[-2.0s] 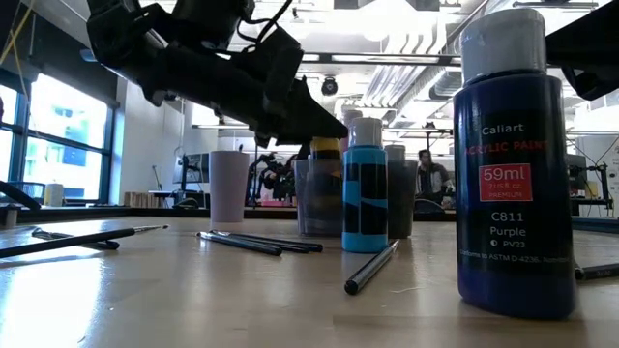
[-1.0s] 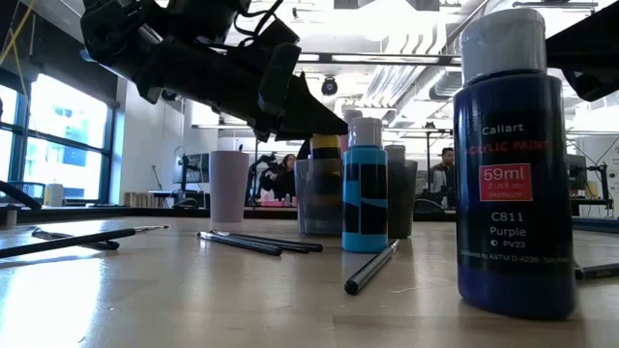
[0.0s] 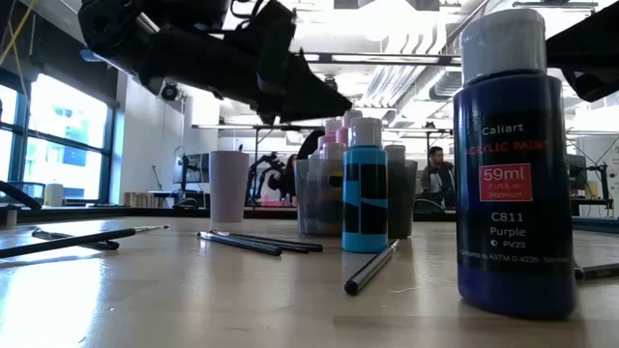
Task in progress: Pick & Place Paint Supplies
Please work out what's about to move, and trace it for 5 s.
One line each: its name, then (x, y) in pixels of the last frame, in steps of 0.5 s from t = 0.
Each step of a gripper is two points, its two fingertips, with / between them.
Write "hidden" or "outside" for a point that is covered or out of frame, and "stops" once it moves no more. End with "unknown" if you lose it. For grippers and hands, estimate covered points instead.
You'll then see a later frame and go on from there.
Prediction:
robot's left gripper: (345, 109)/(351, 102) (333, 98)/(337, 90) (317, 104)/(320, 96) (304, 82)/(305, 73) (300, 84)/(300, 84) (292, 92)/(292, 92) (244, 83)/(244, 83) (198, 25)/(198, 24) (167, 31)/(166, 30) outside (127, 24)/(126, 23)
robot's right gripper: (547, 45)/(538, 54) (549, 45)/(540, 54) (550, 46)/(540, 55) (550, 53)/(541, 61) (549, 58)/(540, 65) (549, 58)/(540, 65) (537, 58)/(530, 65) (528, 57)/(523, 64) (538, 57)/(532, 66) (536, 51)/(530, 60) (530, 51)/(525, 59)

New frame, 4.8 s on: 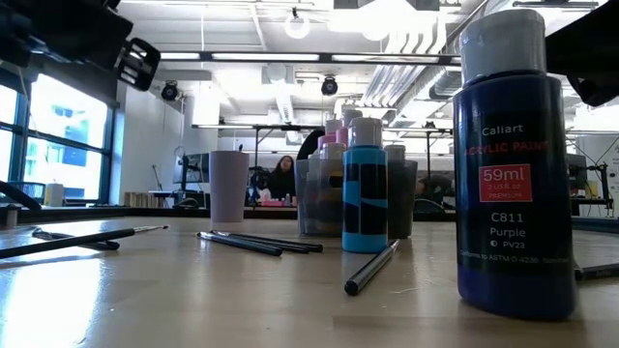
robot's left gripper: (126, 25)/(125, 24) (138, 15)/(137, 15) (159, 29)/(158, 29) (201, 39)/(193, 34) (268, 59)/(248, 39) (274, 70)/(261, 55) (277, 95)/(270, 81) (339, 113)/(338, 103) (340, 131)/(342, 120) (339, 137)/(339, 125) (342, 132)/(344, 112)
robot's right gripper: (530, 51)/(525, 59) (531, 51)/(525, 60) (534, 52)/(528, 60) (535, 54)/(529, 62) (537, 54)/(531, 63) (538, 57)/(532, 65) (538, 58)/(531, 66) (542, 60)/(535, 68) stops

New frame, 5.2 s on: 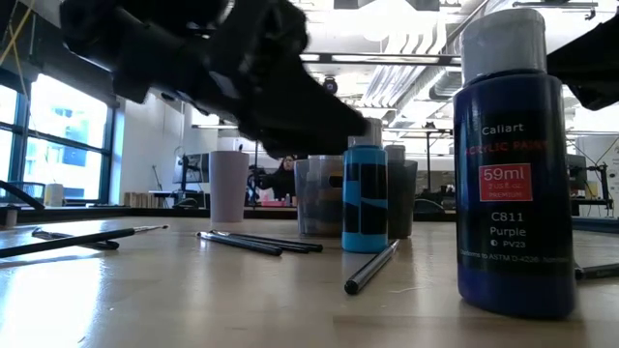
light blue paint bottle: (365, 187) (376, 187) (376, 186) (376, 186) (370, 179) (344, 159) (304, 130) (278, 105) (294, 128) (298, 124) (310, 134)
robot's left gripper: (361, 147)/(367, 128) (384, 151)/(393, 131) (384, 150)/(391, 136) (385, 147)/(390, 139) (383, 144)/(387, 136) (356, 123)/(360, 114) (285, 99)/(288, 93) (279, 79)/(286, 73) (296, 100)/(303, 93) (298, 99)/(305, 92) (312, 108)/(321, 102)

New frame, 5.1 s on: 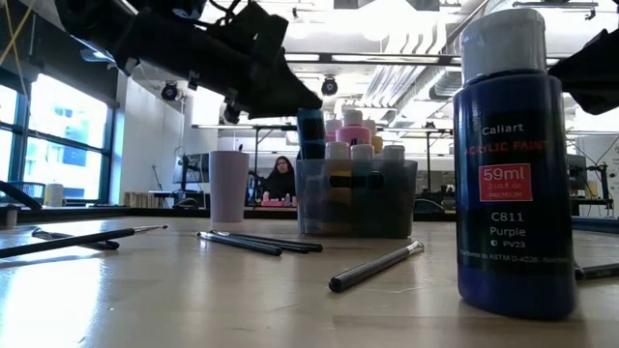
light blue paint bottle: (311, 135) (308, 161) (306, 173) (306, 181) (308, 189) stops
robot's left gripper: (312, 110)/(320, 103) (310, 139)/(319, 134) (308, 147)/(317, 143) (307, 150)/(316, 146) (304, 153)/(319, 146) (278, 134)/(290, 128) (260, 140)/(272, 137) (244, 77)/(249, 70) (189, 30)/(165, 7) stops
robot's right gripper: (550, 73)/(542, 80) (550, 73)/(541, 80) (550, 73)/(541, 80) (550, 73)/(541, 81) (550, 73)/(542, 80) (551, 74)/(543, 81) (549, 72)/(541, 79) (544, 66)/(537, 74) (545, 34)/(536, 45) (521, 63)/(507, 72) (518, 81)/(484, 101)

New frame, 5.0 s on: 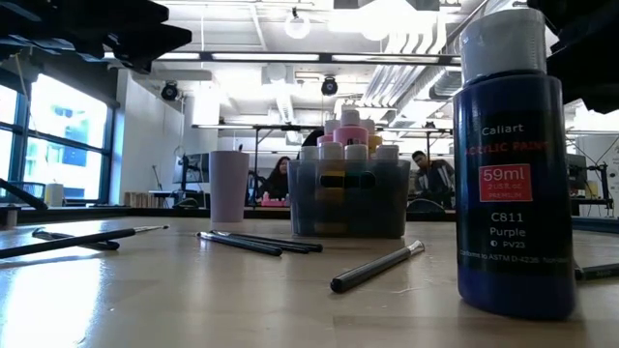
purple paint bottle: (512, 168) (512, 168) (512, 168) (512, 168) (512, 168) (512, 168) (509, 169) (474, 106) (430, 27) (380, 55) (366, 97)
robot's left gripper: (190, 32)/(167, 10) (191, 51)/(171, 34) (190, 52)/(170, 36) (190, 53)/(170, 36) (190, 56)/(169, 39) (189, 59)/(169, 43) (189, 59)/(169, 44) stops
robot's right gripper: (519, 80)/(483, 102) (546, 27)/(470, 81) (562, 42)/(457, 107) (555, 34)/(443, 108) outside/(430, 83) (526, 17)/(414, 93) (503, 40)/(429, 89) outside/(447, 26) outside (357, 2)/(357, 13) (356, 66)/(357, 73)

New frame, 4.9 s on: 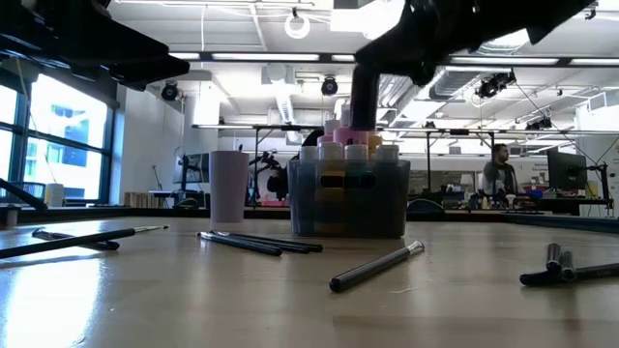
purple paint bottle: (365, 91) (372, 123) (369, 150) (368, 170) (368, 188) stops
robot's left gripper: (188, 64)/(168, 48) (188, 64)/(168, 48) (189, 64)/(169, 50) (189, 65)/(169, 50) (189, 65)/(169, 50) (189, 66)/(170, 52) (189, 66)/(170, 53) (189, 66)/(170, 53) (189, 66)/(170, 53) (186, 64)/(163, 43) (153, 41)/(98, 5)
robot's right gripper: (354, 57)/(355, 65) (363, 90)/(364, 97) (358, 120)/(359, 125) (354, 137)/(355, 142) (352, 105)/(353, 115) (417, 4)/(405, 21) (446, 21)/(445, 21) (438, 31)/(438, 32) (449, 39)/(449, 39) stops

